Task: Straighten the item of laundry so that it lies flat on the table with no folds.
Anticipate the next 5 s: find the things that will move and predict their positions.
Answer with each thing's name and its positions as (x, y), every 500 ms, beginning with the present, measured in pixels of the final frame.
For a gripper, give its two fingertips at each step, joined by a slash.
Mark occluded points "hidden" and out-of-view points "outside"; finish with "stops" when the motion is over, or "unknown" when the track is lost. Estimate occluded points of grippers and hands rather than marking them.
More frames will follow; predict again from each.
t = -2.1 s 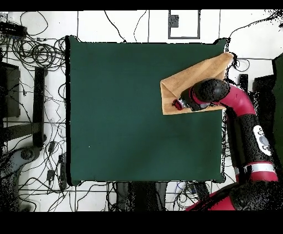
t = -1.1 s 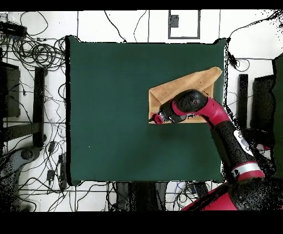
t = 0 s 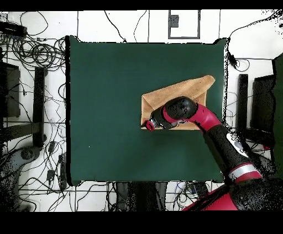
tan towel: (177, 107) (174, 110) (170, 113) stops
gripper: (143, 126)/(143, 126) (140, 129)/(140, 129) (133, 138)/(133, 138) (123, 150)/(123, 150) (127, 152)/(127, 152) (148, 139)/(148, 139) (178, 117)/(178, 117) (204, 106)/(204, 106) (215, 100)/(215, 100) (217, 98)/(217, 98) (219, 92)/(219, 92)

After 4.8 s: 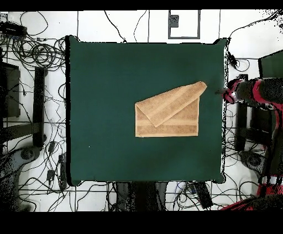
gripper: (218, 93)/(218, 93) (219, 89)/(219, 89) (212, 89)/(212, 89) (208, 89)/(208, 89) (207, 90)/(207, 90) (208, 86)/(208, 86) (206, 82)/(206, 82) (203, 80)/(203, 80) (199, 81)/(199, 81) (202, 81)/(202, 81) (204, 84)/(204, 84)

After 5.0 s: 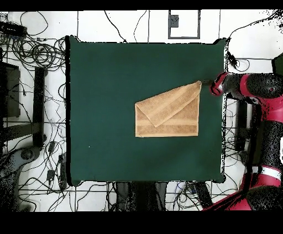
gripper: (204, 84)/(204, 84) (206, 90)/(206, 90) (208, 94)/(208, 94) (209, 94)/(209, 94) (208, 95)/(208, 95) (201, 91)/(201, 91) (196, 88)/(196, 88) (193, 88)/(193, 88) (191, 87)/(191, 87) (188, 84)/(188, 84) (179, 85)/(179, 85)

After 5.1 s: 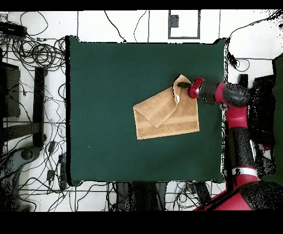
tan towel: (168, 110) (168, 110) (167, 108) (169, 97) (172, 86) stops
gripper: (179, 85)/(179, 85) (176, 83)/(176, 83) (172, 81)/(172, 81) (181, 63)/(181, 63) (187, 51)/(187, 51) (179, 49)/(179, 49) (169, 57)/(169, 57) (171, 53)/(171, 53) (169, 60)/(169, 60) (166, 97)/(166, 97) (176, 102)/(176, 102)

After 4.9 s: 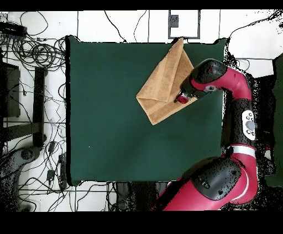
gripper: (176, 102)/(176, 102) (183, 102)/(183, 102) (197, 96)/(197, 96) (199, 85)/(199, 85) (190, 80)/(190, 80) (185, 79)/(185, 79) (178, 82)/(178, 82) (174, 87)/(174, 87) stops

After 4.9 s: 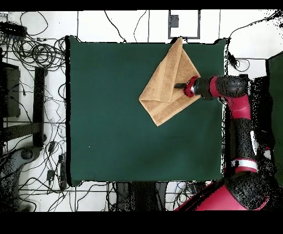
tan towel: (172, 85) (172, 85) (171, 84) (168, 81) (165, 77) stops
gripper: (176, 87)/(176, 87) (176, 87)/(176, 87) (175, 85)/(175, 85) (173, 82)/(173, 82) (165, 73)/(165, 73) (155, 65)/(155, 65) (151, 57)/(151, 57) (149, 50)/(149, 50) (138, 53)/(138, 53) (132, 65)/(132, 65) (139, 71)/(139, 71)

